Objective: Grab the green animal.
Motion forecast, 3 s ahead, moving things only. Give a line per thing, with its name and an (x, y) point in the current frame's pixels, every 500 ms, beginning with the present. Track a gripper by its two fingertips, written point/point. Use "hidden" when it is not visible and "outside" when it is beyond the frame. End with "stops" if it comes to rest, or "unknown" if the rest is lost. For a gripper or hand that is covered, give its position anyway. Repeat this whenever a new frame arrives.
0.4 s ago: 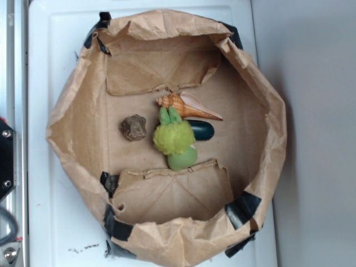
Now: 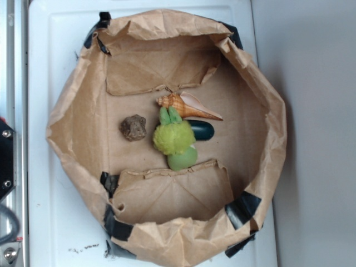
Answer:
black robot gripper: outside outside outside (162, 103)/(146, 175) (174, 109)/(156, 172) (185, 115)/(166, 168) (186, 113)/(164, 160)

